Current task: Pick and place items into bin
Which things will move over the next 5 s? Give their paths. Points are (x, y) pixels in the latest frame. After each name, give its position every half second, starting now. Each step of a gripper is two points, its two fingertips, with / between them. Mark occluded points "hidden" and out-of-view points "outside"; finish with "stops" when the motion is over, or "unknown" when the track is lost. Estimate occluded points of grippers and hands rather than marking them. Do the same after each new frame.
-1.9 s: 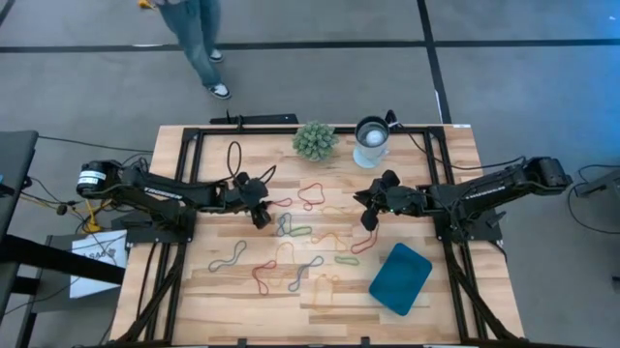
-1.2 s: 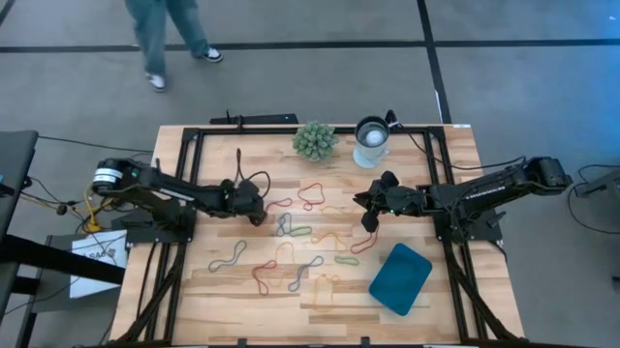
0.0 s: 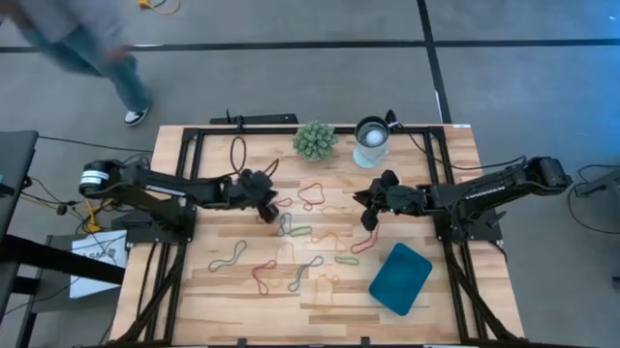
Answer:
blue-grey rubber band: hidden (319, 230) (356, 268) (384, 276) (389, 279) stops
robot's left gripper: (279, 193)/(279, 193) (321, 214)/(321, 214) (367, 252)/(367, 252) (388, 270)/(388, 270) (399, 270)/(399, 270) (393, 271)/(393, 273) (380, 262)/(379, 269) (295, 192)/(297, 200) (243, 188)/(248, 194) (245, 199)/(248, 205) (247, 203)/(250, 209)
robot's right gripper: (353, 196)/(354, 193) (353, 177)/(355, 175) (358, 179)/(360, 177) (375, 185)/(378, 182) (384, 178)/(386, 175) (384, 184)/(386, 181) (383, 191)/(384, 188) (371, 216)/(372, 213) (342, 241)/(341, 238) (315, 265)/(314, 262) (309, 267)/(309, 264)

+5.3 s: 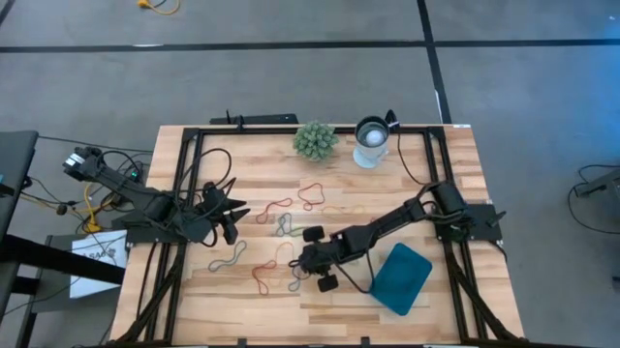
blue-grey rubber band: (305, 273) (328, 266) (351, 260) hidden hidden hidden hidden hidden hidden hidden (387, 283)
robot's left gripper: (247, 203)/(250, 209) (247, 203)/(250, 208) (246, 199)/(249, 204) (245, 195)/(249, 201) (245, 194)/(248, 200) (245, 194)/(248, 200) (244, 195)/(248, 200) (244, 195)/(248, 200) (245, 197)/(248, 202) (243, 215)/(246, 221) (235, 243)/(238, 249)
robot's right gripper: (307, 264)/(306, 260) (310, 260)/(310, 260) (350, 239)/(350, 239) (404, 261)/(404, 261) (416, 273)/(416, 273) (393, 269)/(393, 269) (384, 278)/(384, 278) (383, 283)/(383, 282) (388, 278)/(388, 272) (366, 250)/(367, 242) (357, 235)/(358, 227)

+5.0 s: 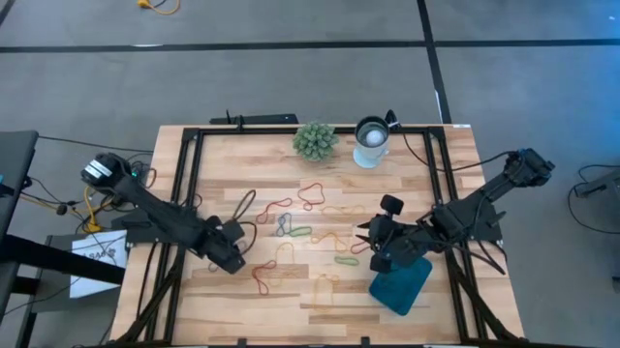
blue-grey rubber band: (229, 257) hidden hidden (317, 257) (371, 279) (385, 283) stops
robot's left gripper: (235, 243)/(238, 249) (235, 245)/(237, 248) (264, 251)/(264, 251) (323, 243)/(323, 243) (376, 268)/(376, 268) (383, 281)/(383, 281) (398, 272)/(398, 272) (402, 274)/(402, 274) (393, 271)/(393, 271) (375, 269)/(375, 270) (383, 271)/(381, 277)
robot's right gripper: (357, 235)/(358, 227) (357, 235)/(358, 227) (357, 232)/(359, 225) (372, 227)/(374, 219) (383, 209)/(385, 202) stops

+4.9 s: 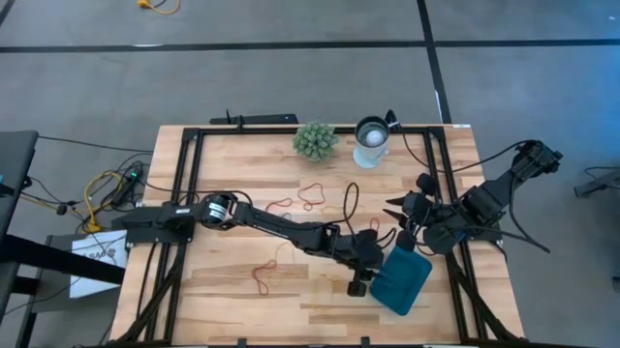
blue-grey rubber band: (284, 224) (284, 224) (284, 224) (284, 224) (284, 224) hidden hidden (297, 232) (347, 255) hidden hidden
robot's left gripper: (383, 270)/(382, 276) (340, 237)/(340, 243) (276, 173)/(278, 180) (246, 185)/(248, 191) (249, 205)/(250, 210) (249, 205)/(251, 210) (249, 205)/(251, 210) (249, 205)/(251, 210) (248, 203)/(250, 208) stops
robot's right gripper: (384, 209)/(386, 202) (378, 224)/(380, 217) (358, 235)/(359, 227) (324, 225)/(324, 218) (289, 227)/(290, 221) (279, 228)/(280, 223) (279, 225)/(279, 225) (293, 224)/(293, 224) (371, 248)/(371, 248) (383, 282)/(383, 282) (387, 287)/(387, 287)

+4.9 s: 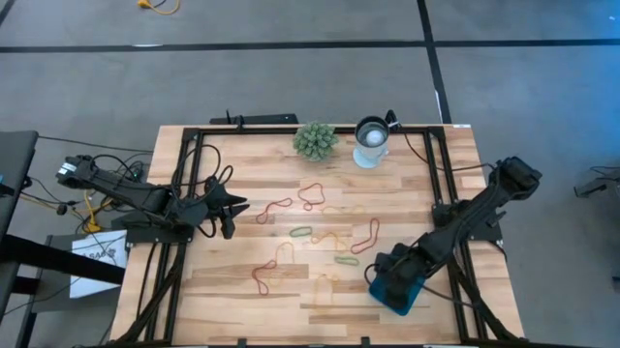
red rubber band: (273, 209) (273, 209) (273, 209) (273, 209) (273, 209) (273, 209) (274, 209) (288, 212) (349, 235) (390, 264) (399, 275)
robot's left gripper: (248, 200)/(250, 205) (248, 200)/(250, 205) (248, 200)/(250, 205) (248, 203)/(250, 208) (252, 196)/(256, 200) (271, 199)/(274, 202) (271, 203)/(273, 205) (300, 209)/(300, 209) (353, 232)/(353, 232) (399, 271)/(399, 271) (398, 263)/(398, 264)
robot's right gripper: (388, 288)/(388, 288) (382, 284)/(383, 279) (396, 277)/(397, 271) (389, 257)/(387, 250) (369, 232)/(368, 224) (356, 215)/(356, 209) (356, 221)/(356, 215) (358, 217)/(359, 211) (372, 212)/(373, 206) stops

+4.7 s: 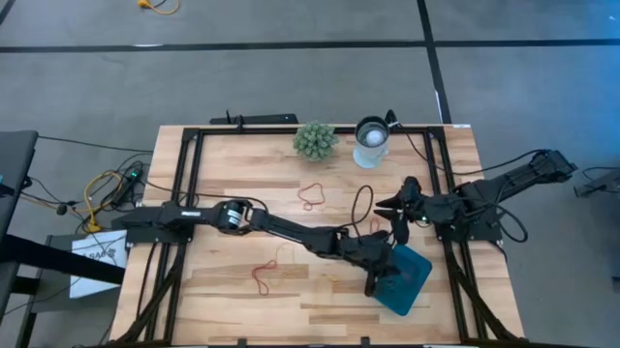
red rubber band: (367, 238) (367, 238) (367, 238) (367, 238) (367, 238) (367, 238) (367, 238) hidden (395, 230) (399, 241) (403, 255)
robot's left gripper: (399, 270)/(399, 270) (398, 261)/(397, 263) (380, 245)/(379, 253) (320, 161)/(322, 170) (266, 139)/(269, 148) (229, 121)/(234, 130) (223, 129)/(228, 137) (213, 133)/(219, 140) (194, 131)/(200, 138) (196, 139)/(202, 145) (200, 142)/(206, 148)
robot's right gripper: (374, 211)/(376, 205) (374, 212)/(376, 206) (375, 212)/(376, 206) (374, 215)/(376, 209) (370, 234)/(370, 229) (366, 242)/(367, 237) (364, 246)/(365, 241) (361, 234)/(361, 234) (383, 227)/(383, 227) (400, 252)/(400, 252) (413, 262)/(413, 262)

